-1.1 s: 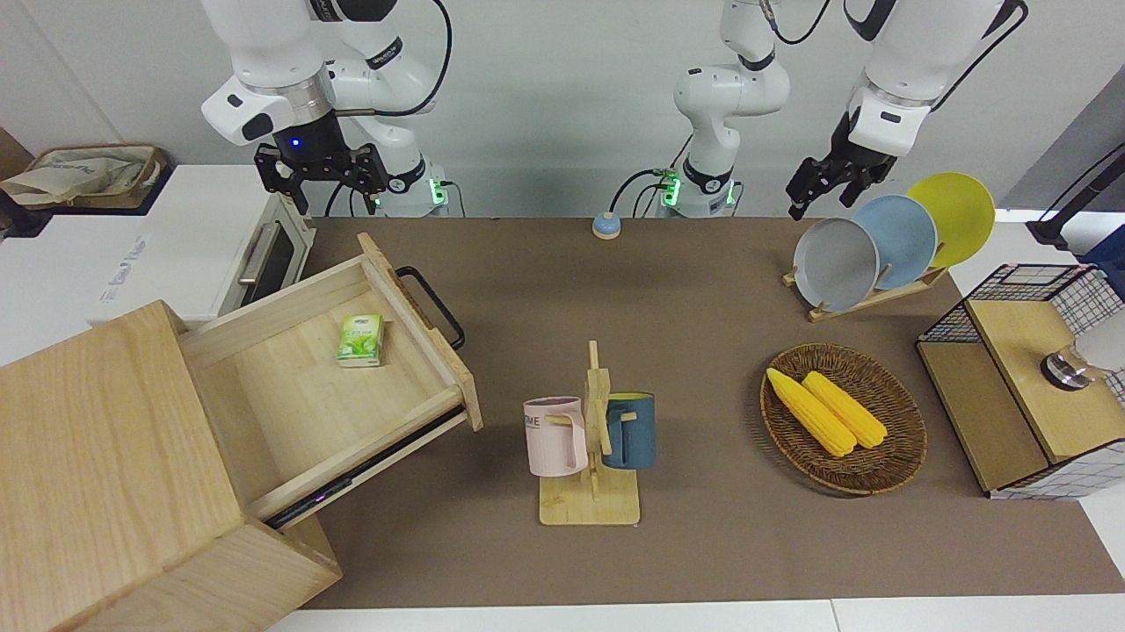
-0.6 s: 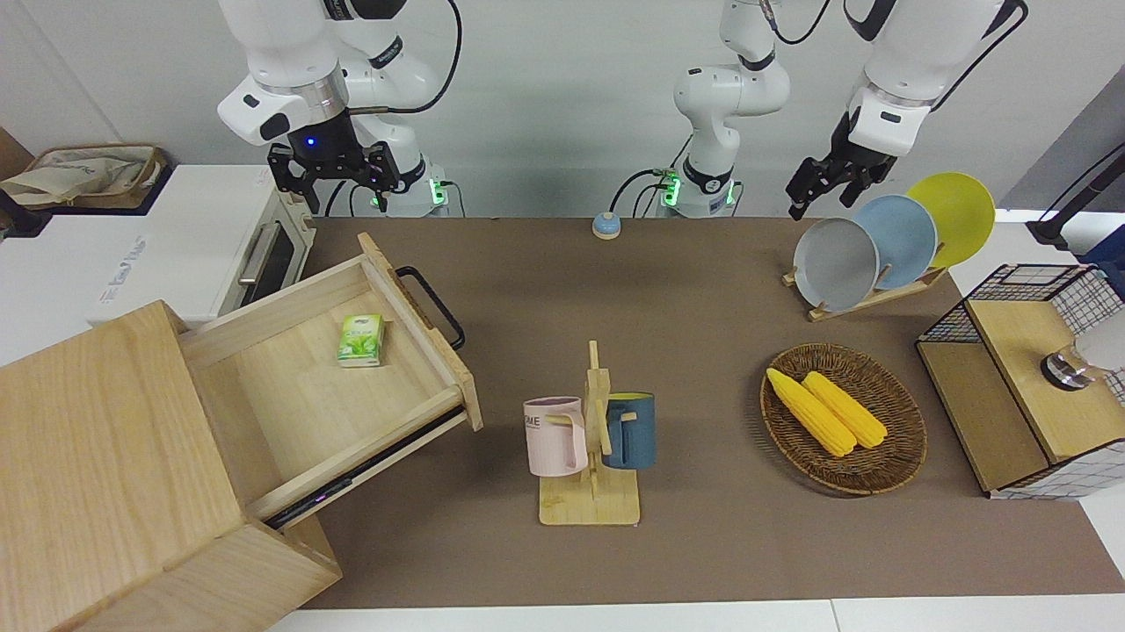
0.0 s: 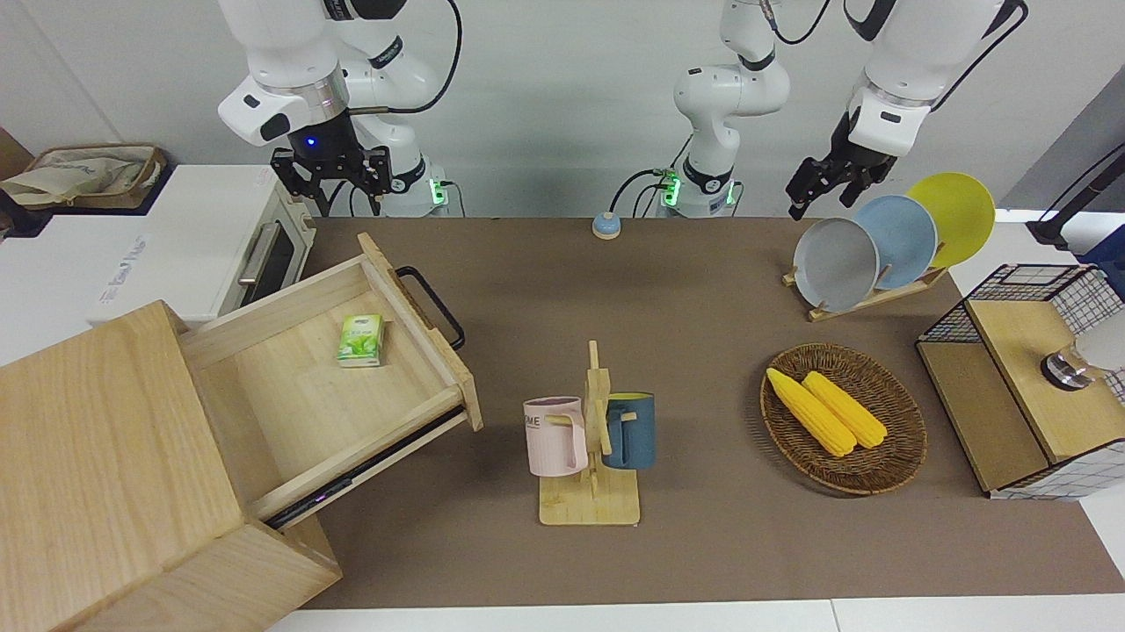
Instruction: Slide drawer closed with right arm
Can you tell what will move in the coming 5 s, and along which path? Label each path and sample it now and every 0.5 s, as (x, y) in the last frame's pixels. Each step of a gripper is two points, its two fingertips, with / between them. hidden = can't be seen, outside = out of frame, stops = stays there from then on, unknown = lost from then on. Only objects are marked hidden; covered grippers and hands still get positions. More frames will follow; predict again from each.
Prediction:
wooden drawer with black handle: (318, 379) (318, 379) (318, 379) (318, 379) (318, 379) (318, 379) (318, 379) (318, 379) (316, 381) (294, 392) (229, 426)
small green box: (360, 341) (360, 341) (360, 341) (360, 341) (360, 341) (360, 341) (360, 341) (360, 341) (358, 342) (336, 352) (272, 383)
robot's right gripper: (326, 214)/(377, 213) (349, 216)/(362, 216) (374, 212)/(375, 212) (422, 201)/(422, 201) (468, 206)/(468, 206) (499, 242)/(499, 242) (502, 270)/(503, 271) (480, 302)/(480, 302) (453, 321)/(454, 322) (430, 340)/(430, 340) (369, 369)/(369, 370)

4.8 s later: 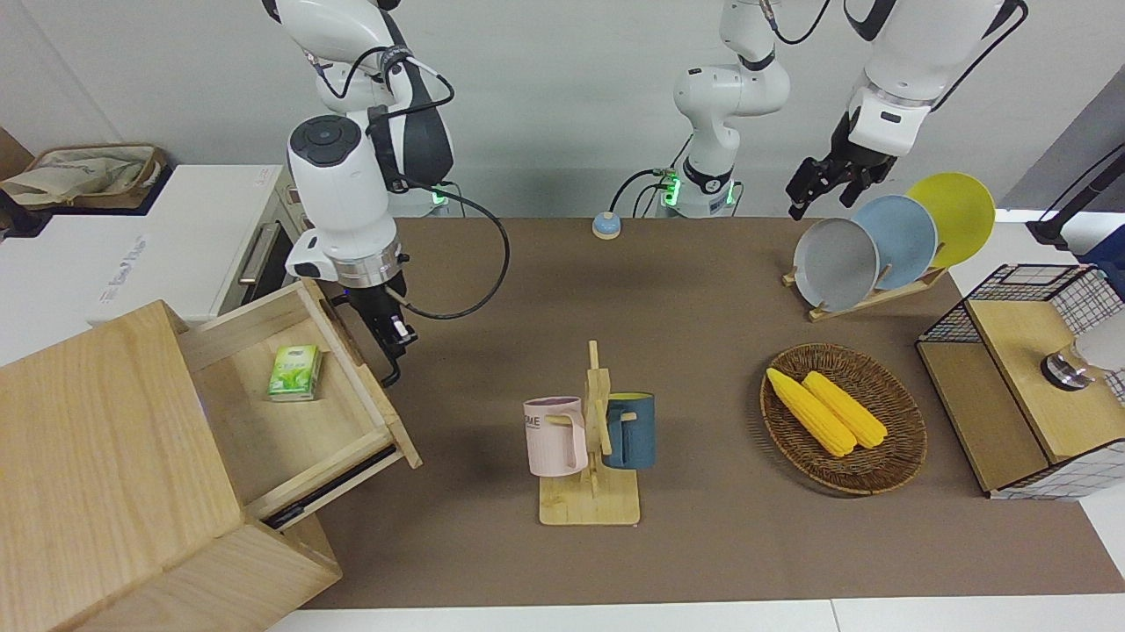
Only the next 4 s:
wooden drawer with black handle: (251, 414) (198, 444) (155, 467) (132, 479) stops
small green box: (294, 372) (240, 400) (199, 420) hidden hidden hidden hidden hidden hidden
robot's right gripper: (398, 356)/(398, 356) (338, 382)/(338, 382) (304, 401)/(304, 401) (270, 416)/(271, 417) (269, 417)/(270, 418) (342, 349)/(358, 358) (342, 285)/(402, 295) (330, 216)/(393, 218) (302, 196)/(365, 194)

